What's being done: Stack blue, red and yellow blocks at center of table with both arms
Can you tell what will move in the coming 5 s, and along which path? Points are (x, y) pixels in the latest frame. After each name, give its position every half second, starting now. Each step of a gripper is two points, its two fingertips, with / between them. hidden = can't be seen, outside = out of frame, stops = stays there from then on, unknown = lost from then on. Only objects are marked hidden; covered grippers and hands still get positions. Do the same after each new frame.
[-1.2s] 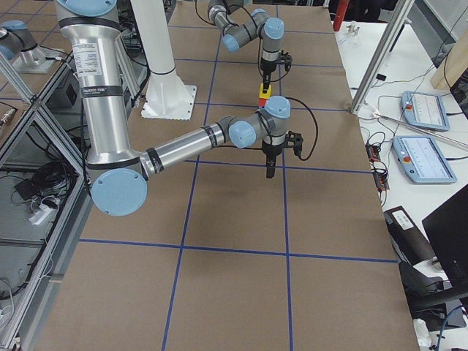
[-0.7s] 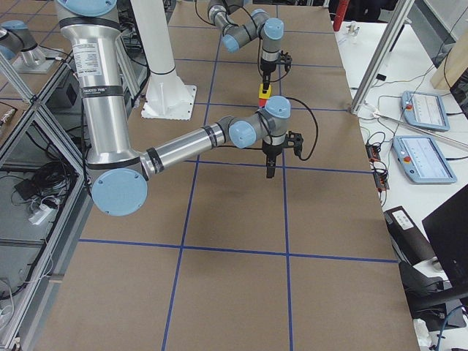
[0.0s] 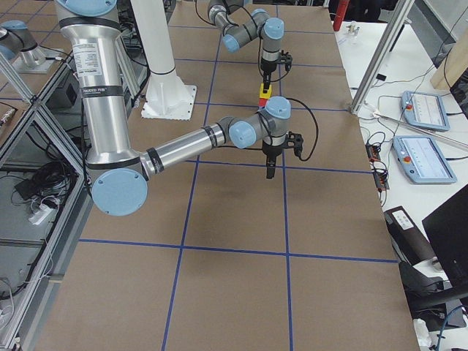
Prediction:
robot's left gripper: (265, 85)/(265, 92) (265, 81)/(265, 93) (268, 69)/(267, 80) (268, 34)/(264, 44) (272, 6)/(269, 13) outside outside stops
robot's right gripper: (269, 160)/(269, 177) (269, 160)/(269, 178) (269, 160)/(269, 177) (274, 164)/(274, 182) (267, 181)/(268, 203) (265, 185)/(266, 208) (268, 185)/(271, 207) (267, 185)/(270, 207) (264, 198)/(268, 220) (263, 211)/(267, 235) (262, 211)/(265, 236)

